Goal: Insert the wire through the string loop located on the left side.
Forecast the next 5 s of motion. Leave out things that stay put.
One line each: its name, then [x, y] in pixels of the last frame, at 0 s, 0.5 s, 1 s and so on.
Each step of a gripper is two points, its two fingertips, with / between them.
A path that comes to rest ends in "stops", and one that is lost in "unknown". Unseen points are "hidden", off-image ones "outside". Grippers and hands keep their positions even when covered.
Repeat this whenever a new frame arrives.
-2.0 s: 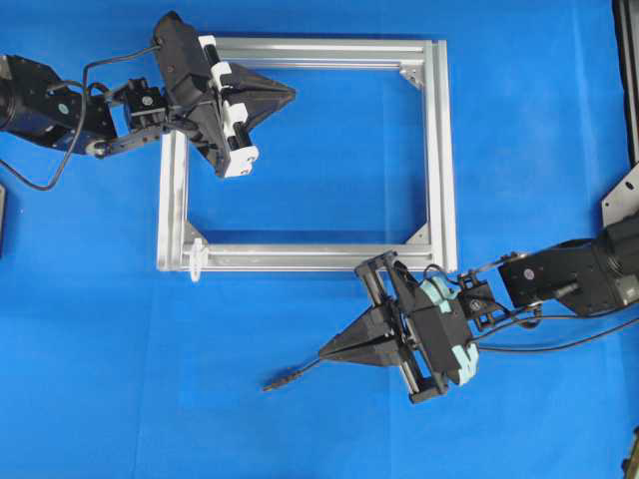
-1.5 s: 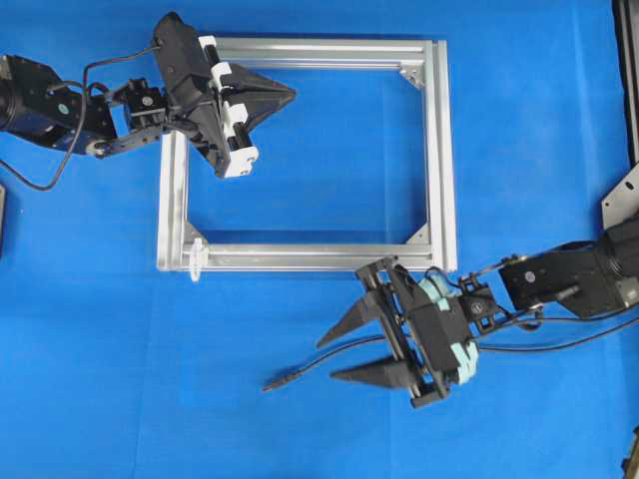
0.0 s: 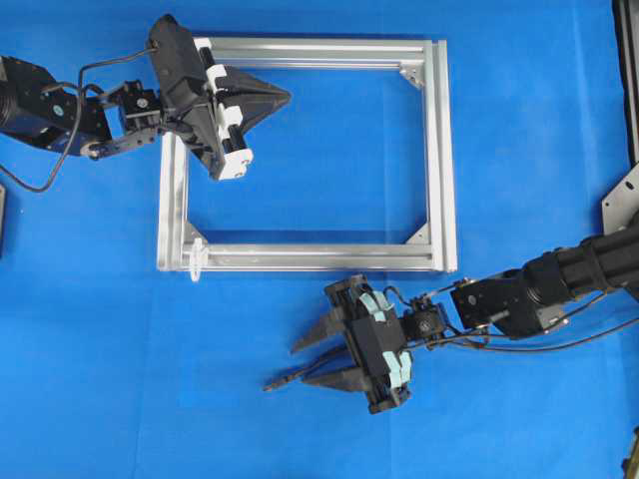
black wire with plug: [449, 344] [448, 343] [447, 342] [447, 342] [447, 342] [447, 342] [449, 333] [451, 308] [449, 283] [438, 287] [425, 293]
robot's right gripper: [304, 385]/[296, 357] [302, 373]/[301, 370] [301, 373]/[300, 370] [304, 370]/[304, 367] [304, 369]/[304, 367] [304, 369]/[304, 367] [304, 369]/[304, 367] [312, 302]/[312, 299] [311, 266]/[311, 263] [291, 268]/[291, 265] [250, 272]/[250, 269]

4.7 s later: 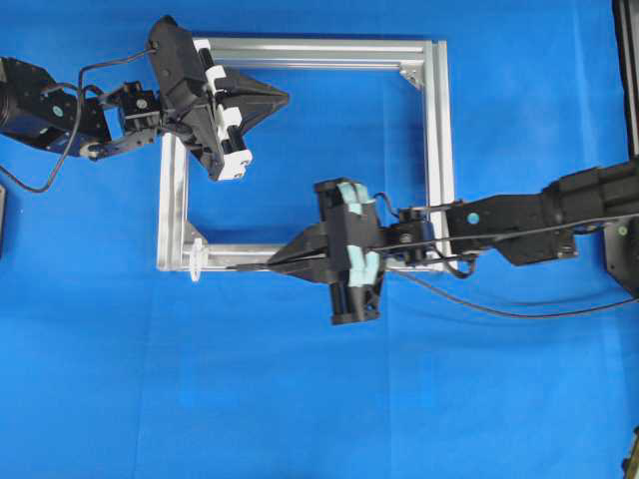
black wire with plug: [432, 288] [419, 296] [418, 295] [418, 295] [418, 295] [418, 295] [411, 293] [399, 295] stops
robot's left gripper: [289, 95]/[290, 99] [289, 94]/[290, 99] [289, 95]/[290, 99] [288, 95]/[290, 99] [289, 95]/[290, 99] [289, 95]/[290, 99] [289, 95]/[290, 99] [289, 95]/[290, 99] [289, 95]/[290, 99] [262, 104]/[264, 108] [180, 107]/[181, 111]
robot's right gripper: [271, 269]/[270, 267] [247, 271]/[247, 268] [248, 269]/[248, 266] [248, 269]/[248, 266] [248, 269]/[248, 266] [248, 269]/[248, 266] [236, 265]/[236, 262] [206, 265]/[206, 262] stops

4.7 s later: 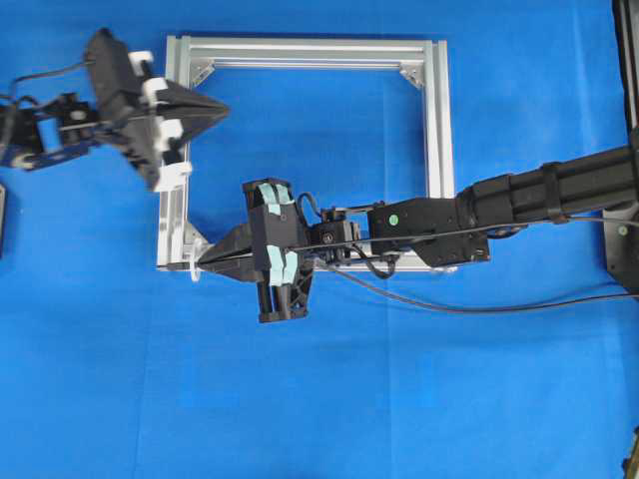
robot's left gripper: [222, 108]/[224, 112] [164, 102]/[165, 106] [174, 158]/[174, 163] [169, 244]/[169, 249] [167, 259]/[166, 265] [172, 230]/[159, 297] [180, 236]/[167, 301] [185, 240]/[174, 302] [186, 240]/[174, 302] [185, 253]/[178, 290] [182, 267]/[181, 276]

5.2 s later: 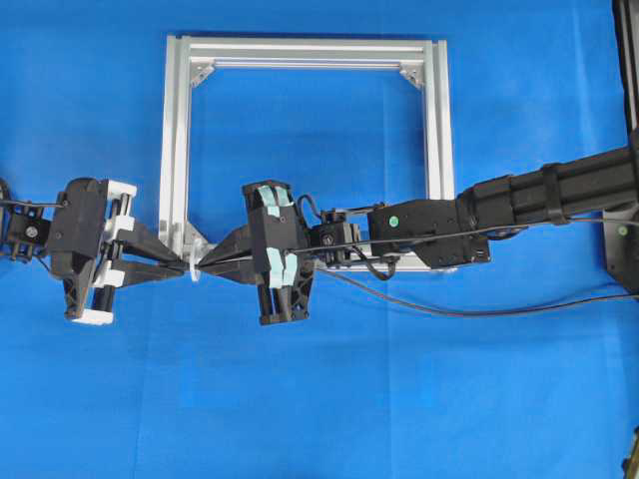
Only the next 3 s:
black wire with plug: [396, 300] [396, 306] [379, 310] [361, 314] [353, 311] [342, 314] [341, 315]
robot's left gripper: [182, 267]/[181, 276] [183, 267]/[181, 277] [162, 269]/[161, 278] [97, 262]/[94, 272] [78, 255]/[76, 265] [57, 251]/[54, 261] [59, 250]/[56, 261]
robot's right gripper: [203, 265]/[203, 262] [205, 293]/[204, 232] stops

